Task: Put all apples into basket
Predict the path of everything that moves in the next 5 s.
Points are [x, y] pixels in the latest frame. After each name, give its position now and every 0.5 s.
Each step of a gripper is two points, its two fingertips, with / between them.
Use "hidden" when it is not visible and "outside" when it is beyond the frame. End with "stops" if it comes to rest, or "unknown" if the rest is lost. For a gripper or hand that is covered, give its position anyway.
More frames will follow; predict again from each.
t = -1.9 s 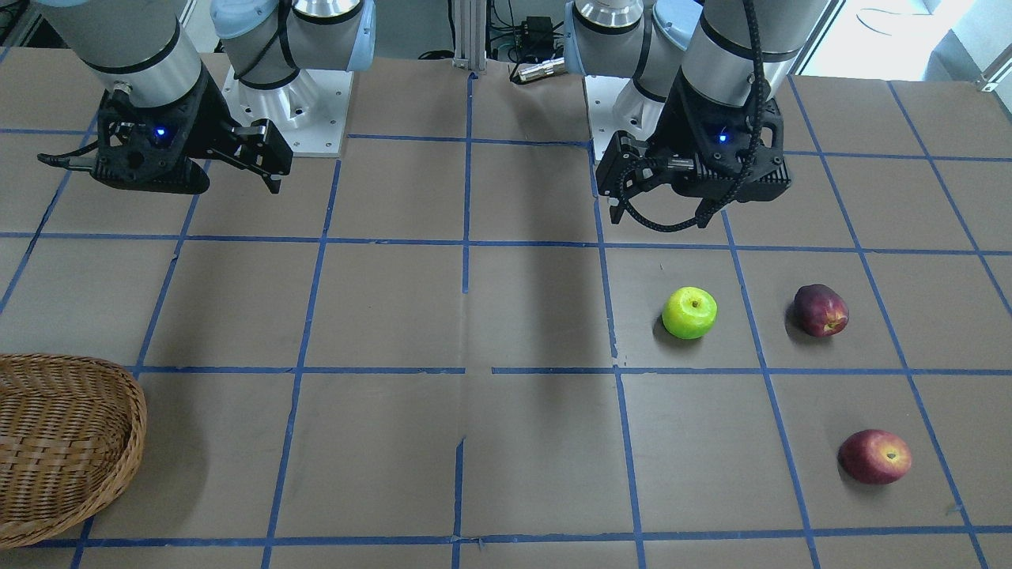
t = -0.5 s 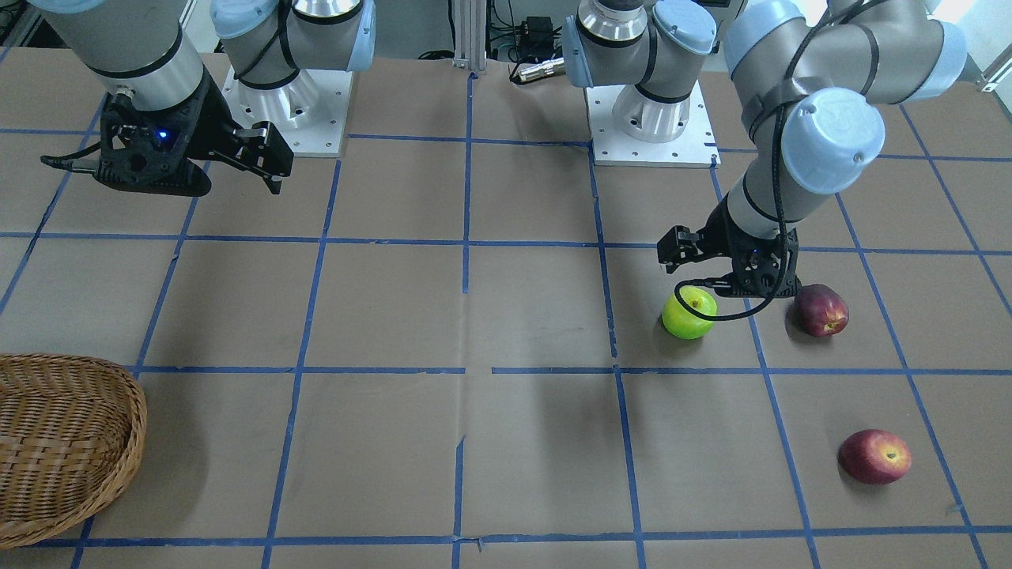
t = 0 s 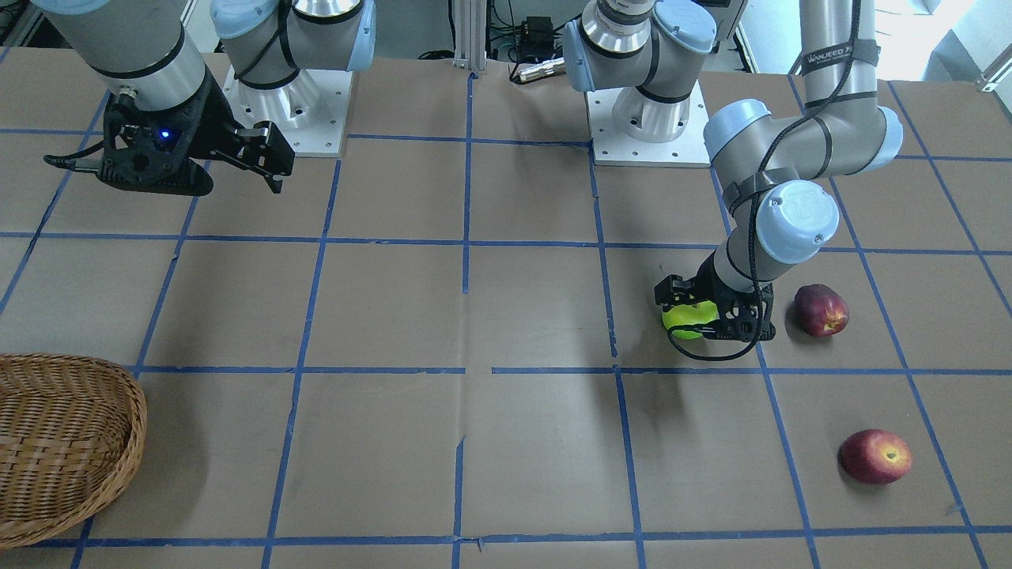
green apple: [689, 313] [689, 313] [617, 333] [536, 356] [485, 367] [469, 365] stops
robot's left gripper: [718, 306]/[665, 305] [715, 311]/[665, 310] [706, 321]/[658, 326] [591, 346]/[542, 360] [491, 350]/[443, 368] [493, 345]/[437, 363] [547, 349]/[485, 361] [682, 344]/[615, 344] [794, 325]/[729, 318] [856, 318]/[796, 304] [858, 316]/[803, 302]
robot's right gripper: [277, 188]/[201, 183] [277, 188]/[201, 182] [279, 188]/[204, 183] [280, 188]/[205, 183] [281, 189]/[206, 183] [281, 191]/[206, 186] [287, 206]/[213, 201] [319, 268]/[249, 260] [386, 324]/[320, 315] [447, 341]/[384, 333] [473, 349]/[413, 344]

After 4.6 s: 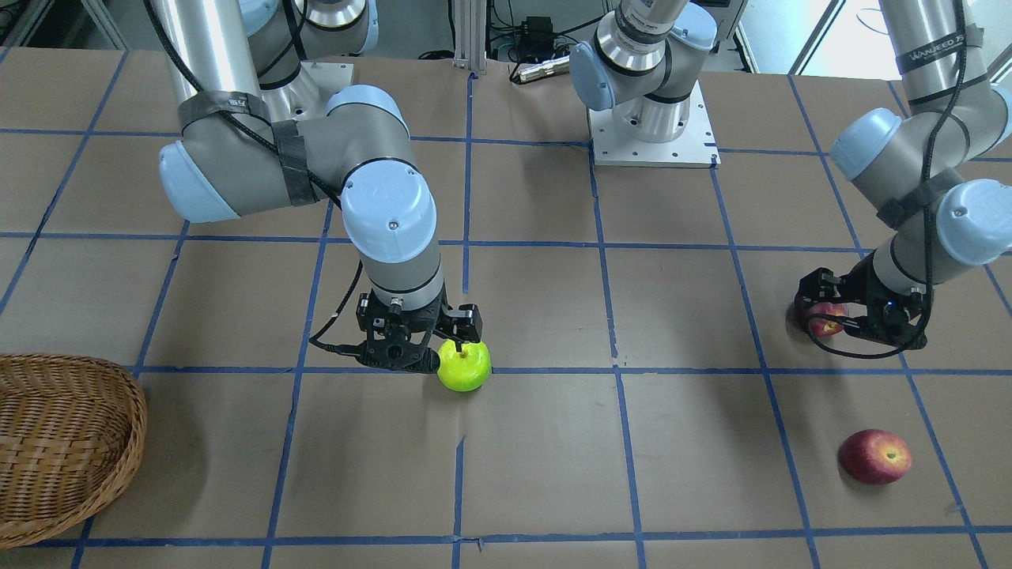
green apple: [462, 364] [463, 364] [464, 365] [465, 365] [466, 367] [394, 373] [335, 378] hidden hidden hidden hidden
dark purple apple: [819, 311] [821, 315] [823, 318] [825, 321] [759, 332] [642, 339] [540, 345] [493, 353] [447, 360] [438, 362] [438, 362]
robot's left gripper: [862, 317]/[804, 304] [853, 316]/[799, 303] [844, 319]/[792, 305] [843, 326]/[795, 317] [778, 334]/[727, 331] [660, 339]/[611, 347] [547, 335]/[498, 346] [484, 334]/[429, 348] [512, 334]/[453, 348] [665, 353]/[598, 358] [815, 398]/[745, 393]
robot's right gripper: [457, 344]/[395, 337] [476, 352]/[417, 347] [482, 360]/[424, 356] [488, 362]/[431, 359] [491, 364]/[435, 361] [476, 369]/[424, 365] [320, 387]/[260, 375] [94, 398]/[23, 391] outside outside outside

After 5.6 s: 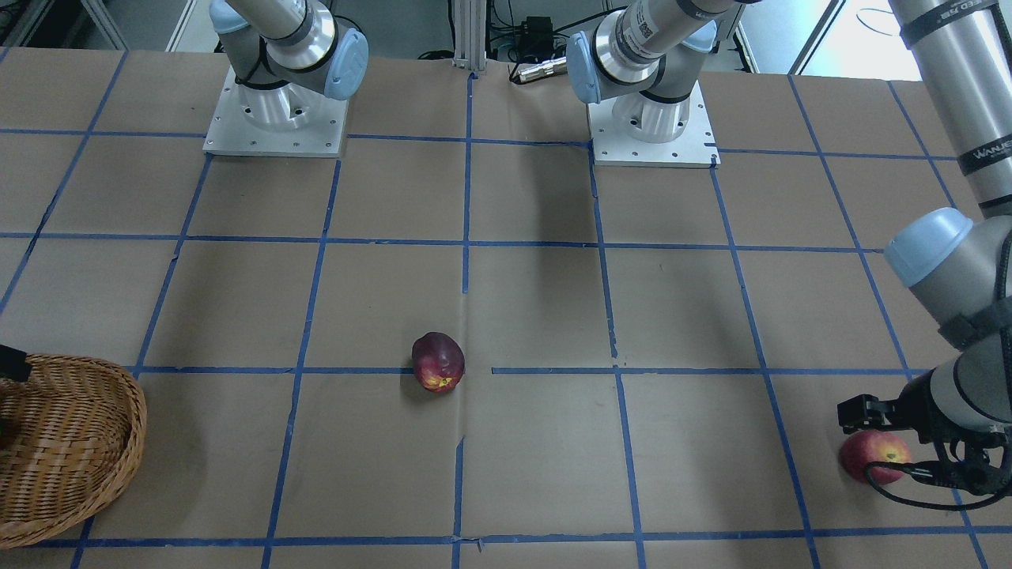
dark purple apple: [438, 362] [438, 362] [438, 362] [438, 362] hidden hidden hidden hidden [261, 386] [155, 400] [22, 418]
red apple: [874, 457] [874, 457] [874, 457] [874, 457] [855, 441] [836, 426] [769, 401] [660, 369] [551, 337] [499, 344] [461, 362]
robot's left gripper: [914, 435]/[845, 426] [926, 450]/[860, 439] [916, 452]/[853, 441] [906, 452]/[845, 441] [901, 452]/[848, 442] [886, 440]/[836, 432] [791, 370]/[743, 369] [691, 322]/[644, 326] [570, 310]/[524, 319] [491, 321]/[447, 331] [481, 334]/[435, 344]
robot's right gripper: [31, 374]/outside [257, 359]/[185, 344] [405, 338]/[336, 330] [464, 340]/[401, 336] [479, 343]/[419, 341] [470, 366]/[412, 363] [464, 366]/[411, 363] [454, 365]/[406, 361] [331, 394]/[276, 384] [125, 407]/[62, 400] [42, 427]/outside

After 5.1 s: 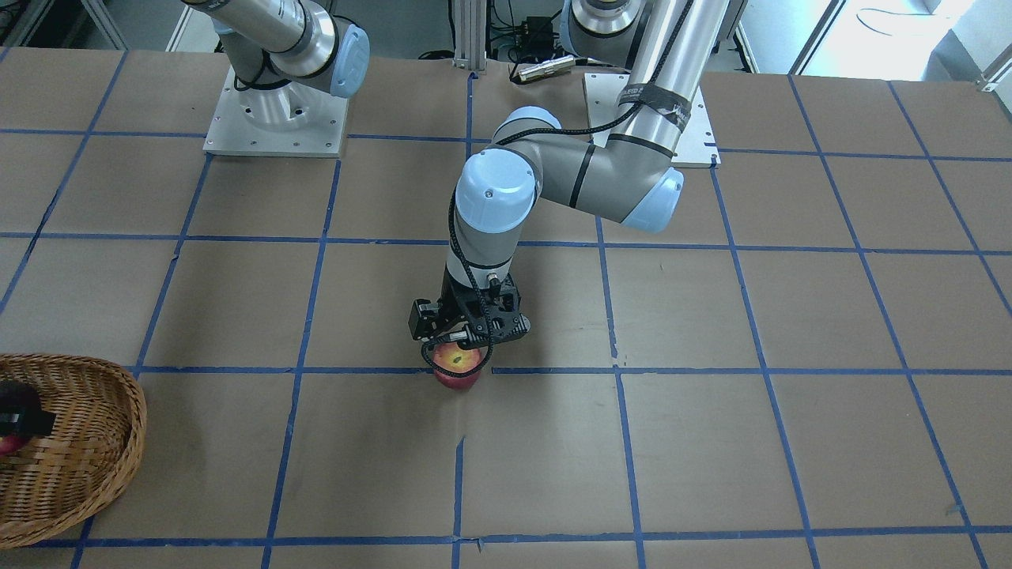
red apple: [457, 364] [455, 366] [454, 368] [454, 368] [454, 368] [454, 368] [454, 368] [454, 368] [454, 368] [447, 369] [419, 374]
robot's left gripper: [483, 333]/[433, 343] [505, 317]/[445, 324] [611, 252]/[542, 246] [694, 203]/[619, 190] [709, 201]/[632, 190] [711, 195]/[633, 189] [713, 184]/[637, 180] stops
robot's right gripper: [43, 428]/outside [51, 428]/outside [45, 409]/outside [56, 356]/outside [240, 351]/[163, 346] [391, 352]/[325, 340] [448, 363]/[387, 348] [486, 365]/[429, 349] [485, 364]/[429, 347] [485, 368]/[430, 352] [476, 375]/[433, 362]

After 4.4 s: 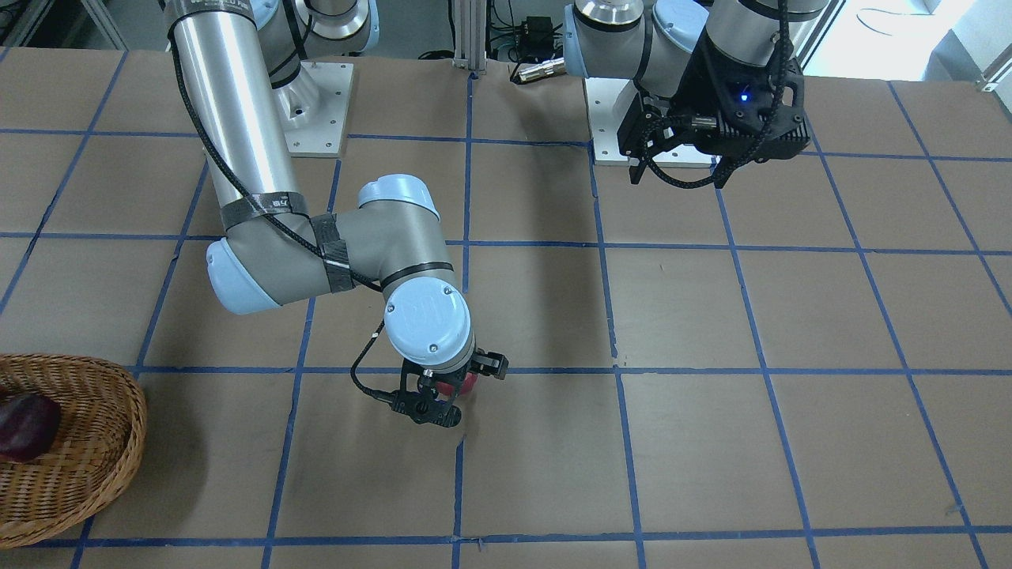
red apple: [454, 368] [426, 373] [398, 377] [326, 389] [216, 408] [106, 426] [56, 444] [57, 460] stops
robot's right gripper: [484, 366]/[429, 350] [482, 374]/[432, 359] [453, 382]/[409, 367] [318, 383]/[268, 365] [139, 395]/[84, 383] [84, 426]/[25, 419] [82, 434]/[21, 427] [74, 422]/outside [131, 322]/[44, 312] [272, 219]/[186, 209] [290, 183]/[210, 177]

